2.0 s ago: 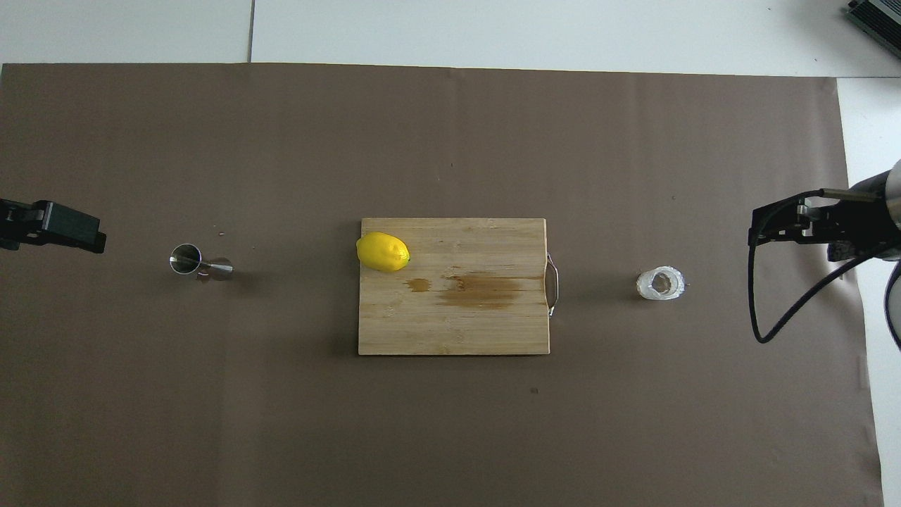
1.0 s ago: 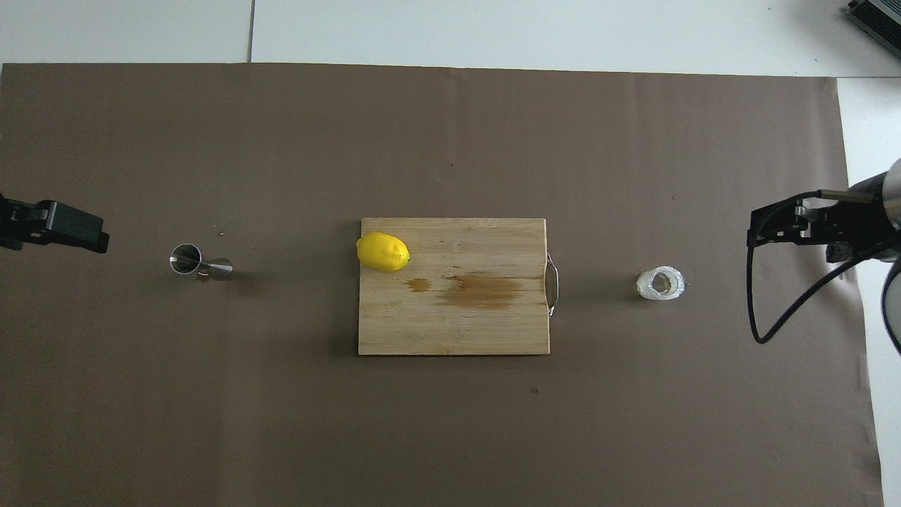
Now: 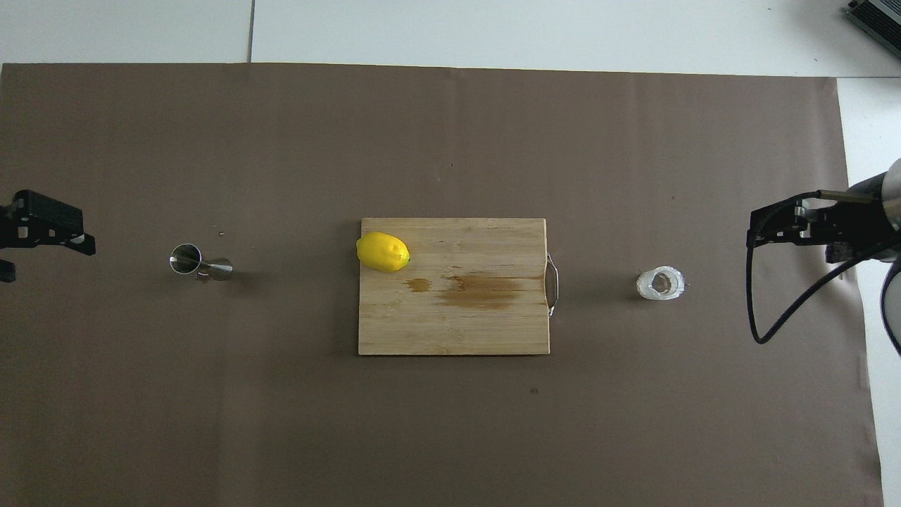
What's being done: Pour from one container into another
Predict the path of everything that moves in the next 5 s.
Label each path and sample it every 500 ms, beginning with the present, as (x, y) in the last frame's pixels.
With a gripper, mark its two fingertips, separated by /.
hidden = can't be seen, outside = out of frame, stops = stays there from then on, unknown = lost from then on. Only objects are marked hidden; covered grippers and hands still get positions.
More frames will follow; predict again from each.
left gripper: (94, 248)/(14, 276) (76, 251)/(13, 294) (92, 243)/(53, 298) (120, 232)/(107, 292) (143, 229)/(135, 288) (154, 226)/(147, 284) (180, 219)/(172, 276) (188, 219)/(180, 277) (190, 225)/(180, 283) (196, 231)/(186, 289) (201, 234)/(189, 292)

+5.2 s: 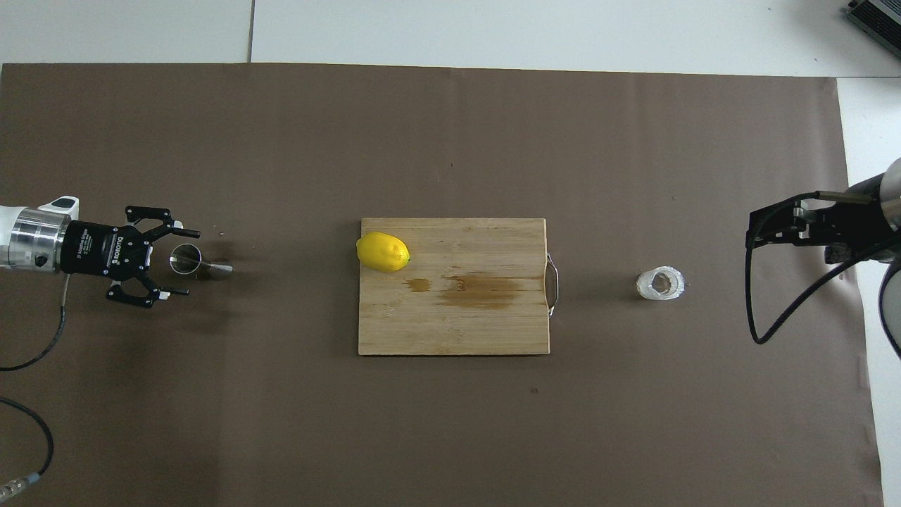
steel jigger: (200, 263) (200, 263) (200, 264) (200, 265) (200, 266) (198, 261) (203, 247) (267, 241) (361, 241) (444, 255) (472, 269)
left gripper: (200, 234)/(189, 293) (201, 242)/(190, 295) (203, 247)/(194, 292) (205, 251)/(196, 289) (206, 254)/(198, 287) (205, 247)/(198, 280) (210, 232)/(203, 267) (275, 225)/(266, 261) (371, 225)/(362, 262) (455, 239)/(449, 278) (483, 253)/(479, 292)

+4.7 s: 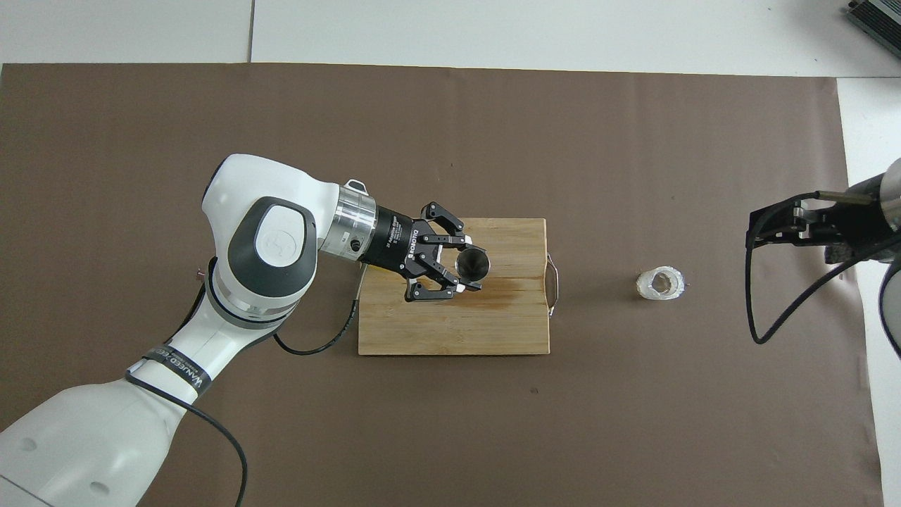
steel jigger: (473, 265) (472, 273) (472, 282) stops
left gripper: (483, 249)/(479, 289) (483, 257)/(478, 295) (482, 267)/(476, 303) (484, 271)/(477, 307) (481, 262)/(469, 317) (464, 256)/(440, 312) (419, 244)/(386, 296) (366, 237)/(325, 283) (307, 226)/(260, 270) (259, 218)/(208, 260) (198, 212)/(141, 252)

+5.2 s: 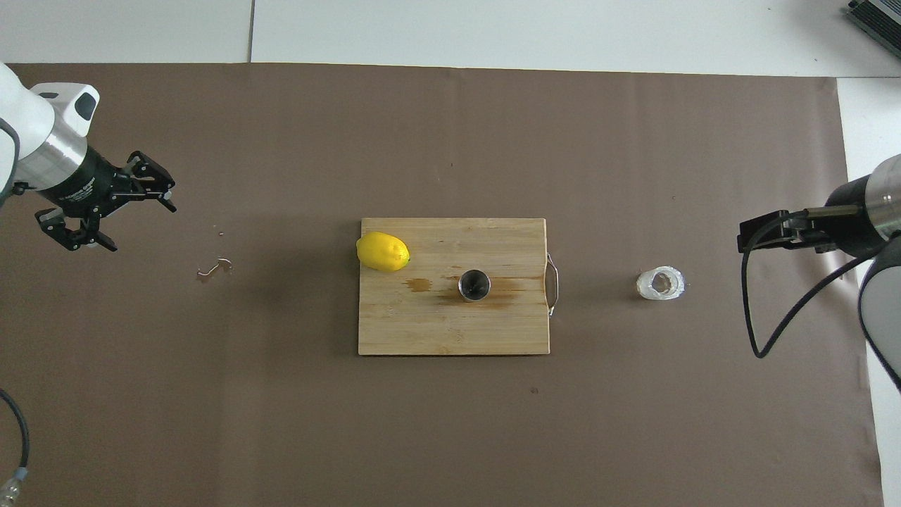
small clear glass: (660, 284) (660, 284) (660, 284) (660, 284) (660, 284) (660, 284) (660, 284) (660, 284) (660, 284) (646, 277) (623, 266)
left gripper: (175, 210)/(114, 249) (160, 212)/(94, 233) (138, 216)/(100, 231) (115, 220)/(113, 233) (112, 225)/(110, 239) (88, 232)/(85, 248) (88, 234)/(85, 249) (95, 230)/(93, 245) (96, 230)/(94, 245) (82, 232)/(80, 248) (68, 235)/(65, 253)
right gripper: (739, 235)/(739, 249) (734, 257)/(727, 267) (734, 247)/(718, 276) (732, 231)/(708, 282) (690, 238)/(683, 294) (669, 254)/(672, 311) (656, 263)/(662, 316) (652, 266)/(657, 314) (650, 272)/(653, 303) (637, 263)/(638, 295) (616, 250)/(614, 285)

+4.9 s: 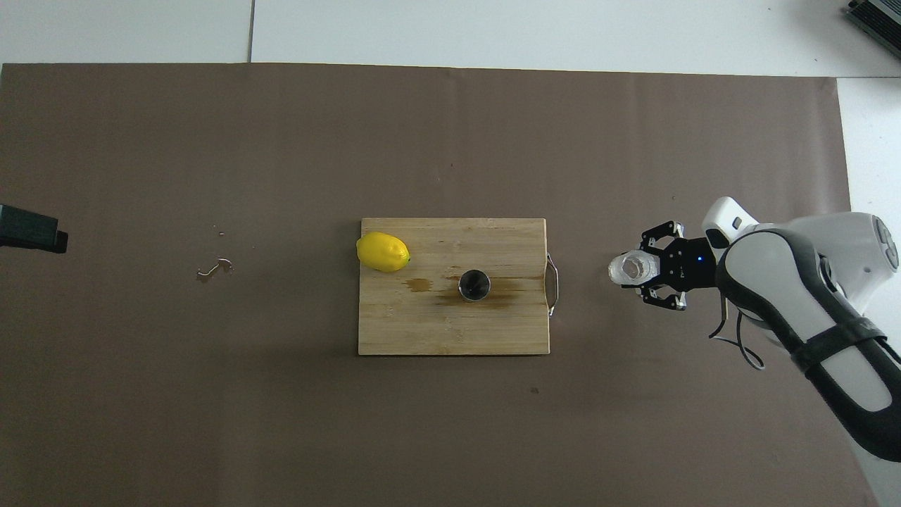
small clear glass: (633, 269) (592, 256) (551, 243) (511, 254) (501, 266) hidden hidden (525, 273) (520, 274) (516, 276) (513, 277)
left gripper: (68, 234)/(65, 252) (68, 238)/(65, 256) (69, 242)/(65, 260) (82, 231)/(79, 248) (85, 230)/(82, 246) stops
right gripper: (625, 254)/(624, 287) (587, 240)/(582, 276) (549, 226)/(541, 264) (512, 238)/(506, 275) (504, 249)/(498, 286) (514, 242)/(509, 287) (515, 247)/(518, 290) (520, 251)/(523, 293) (513, 255)/(520, 293) stops

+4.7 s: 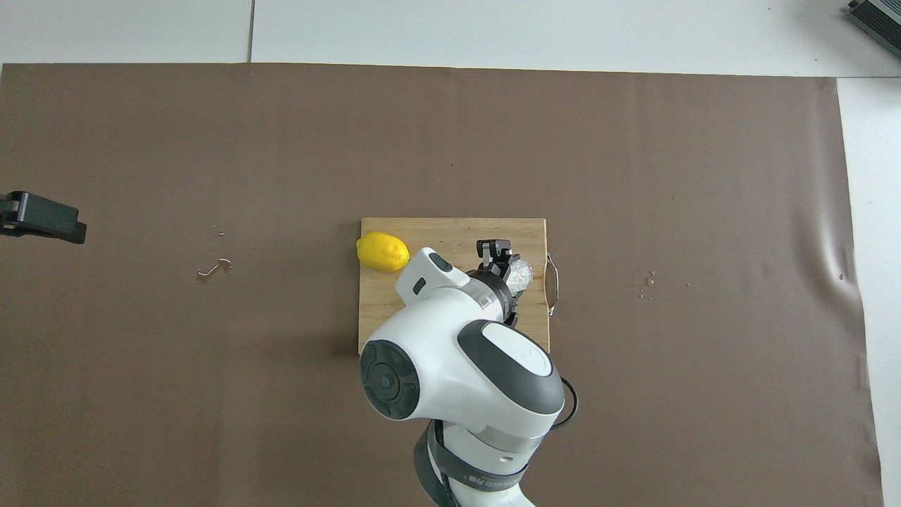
small clear glass: (514, 276) (513, 279) (513, 280) (516, 279) (521, 277) (525, 272) hidden hidden (589, 264) (622, 277) (653, 290)
left gripper: (86, 225)/(83, 242) (89, 229)/(87, 245) (96, 236)/(93, 252) (103, 241)/(100, 258) (101, 234)/(99, 251) stops
right gripper: (510, 258)/(517, 296) (510, 259)/(517, 298) (510, 260)/(517, 299) (513, 259)/(519, 299) (518, 258)/(524, 297) (522, 252)/(525, 292) (532, 241)/(529, 285) (562, 244)/(558, 284) (593, 247)/(588, 283) (623, 261)/(618, 296) (652, 273)/(647, 308)

